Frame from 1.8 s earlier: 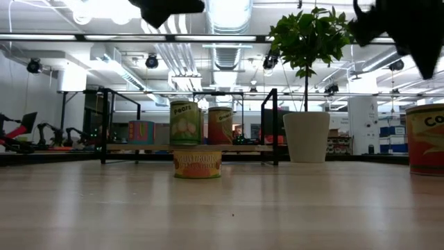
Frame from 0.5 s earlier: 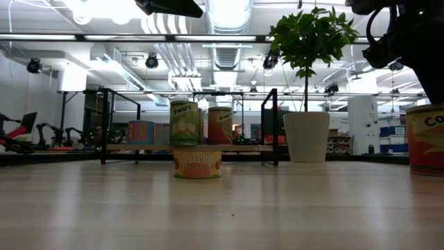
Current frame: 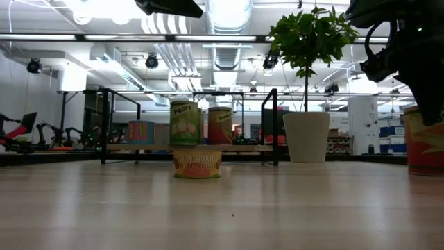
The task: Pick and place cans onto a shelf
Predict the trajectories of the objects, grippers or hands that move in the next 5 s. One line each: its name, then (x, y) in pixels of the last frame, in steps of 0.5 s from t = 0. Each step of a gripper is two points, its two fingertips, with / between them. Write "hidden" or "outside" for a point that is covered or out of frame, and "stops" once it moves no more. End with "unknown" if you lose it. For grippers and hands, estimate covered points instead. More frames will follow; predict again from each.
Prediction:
red and yellow corn can: (428, 140) (403, 110) (301, 86) (228, 96) (231, 119) (232, 122) (233, 123) (230, 124) (224, 124) (219, 124) (219, 124)
robot's left gripper: (200, 14)/(200, 14) (194, 2)/(194, 2) outside outside outside stops
robot's right gripper: (441, 115)/outside (406, 88)/(417, 96) (302, 62)/(307, 75) (228, 83)/(234, 88) (231, 109)/(238, 110) (229, 110)/(237, 111) (231, 90)/(238, 93) (235, 103)/(235, 103) (225, 109)/(225, 109) (221, 106)/(221, 106) (217, 98)/(217, 98)

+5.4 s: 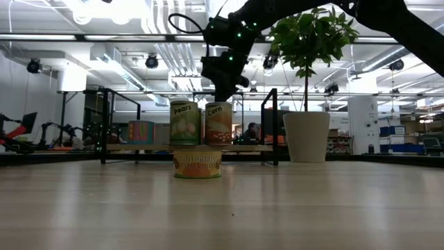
robot's right gripper: (217, 108)/(217, 108) (215, 111)/(216, 111) (214, 106)/(214, 106) (222, 92)/(222, 92) (222, 109)/(223, 109) (219, 105)/(219, 105) (217, 76)/(217, 76) (216, 46)/(216, 46) (218, 77)/(218, 77) (217, 91)/(217, 91) (213, 104)/(215, 110)

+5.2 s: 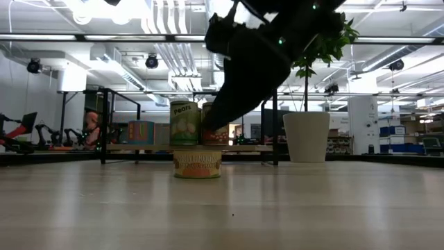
short yellow can: (198, 164) (209, 151) (220, 138) (232, 126) (247, 123) (247, 116) (247, 107) (254, 122) (260, 137) (269, 138) (270, 138)
robot's right gripper: (214, 126)/(216, 129) (208, 156)/(213, 152) (212, 170)/(214, 165) (248, 129)/(246, 123) (257, 129)/(255, 121) (255, 120)/(252, 112) (258, 112)/(252, 104) (259, 126)/(252, 116) (257, 122)/(250, 113) (251, 95)/(249, 92) (288, 97)/(288, 97)

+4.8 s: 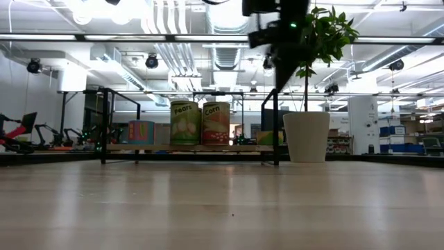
short yellow can: (270, 138) (270, 138) (270, 138) (266, 138) (260, 138) stops
robot's left gripper: outside outside outside outside outside outside outside (246, 46)/(246, 46) (262, 105)/(262, 105) (263, 112)/(263, 112) (263, 121)/(263, 121)
robot's right gripper: (279, 92)/(279, 92) (288, 107)/(288, 107) (292, 128)/(292, 128) (283, 139)/(283, 139) (279, 129)/(280, 129) (281, 132)/(282, 132) (278, 73)/(278, 73) (287, 33)/(287, 33) stops

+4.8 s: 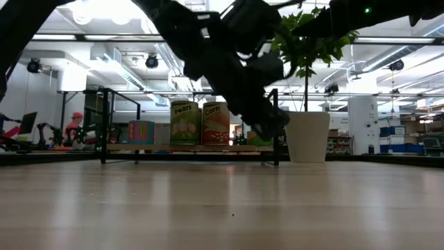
robot's left gripper: (262, 117)/(262, 117) (265, 120)/(265, 120) (265, 119)/(265, 119) (263, 120)/(263, 120) (267, 123)/(267, 123) (265, 123)/(265, 123) (269, 115)/(269, 115) (237, 43)/(237, 43) (185, 4)/(185, 4) outside outside
robot's right gripper: (290, 32)/(290, 32) (290, 32)/(290, 32) (290, 32)/(290, 32) (290, 32)/(290, 32) (290, 32)/(290, 32) (290, 32)/(290, 32) (290, 33)/(290, 33) (289, 33)/(289, 33) (260, 59)/(260, 59) (262, 99)/(262, 99) (254, 114)/(254, 114)

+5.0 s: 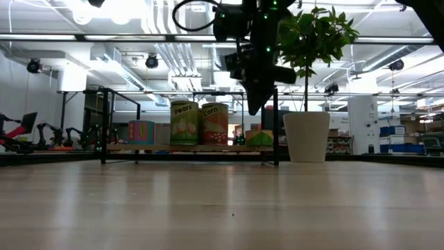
short yellow can: (259, 138) (258, 138) (257, 138) (254, 138) (252, 138) stops
robot's left gripper: outside outside outside outside outside outside (174, 53)/(174, 53) (187, 116)/(187, 116) (189, 118)/(189, 118) (190, 117)/(190, 117) (184, 88)/(184, 88)
robot's right gripper: (254, 114)/(254, 114) (255, 126)/(255, 126) (254, 135)/(254, 135) (245, 134)/(245, 134) (244, 132)/(244, 132) (240, 92)/(240, 92) (241, 45)/(241, 45) (247, 55)/(247, 55) stops

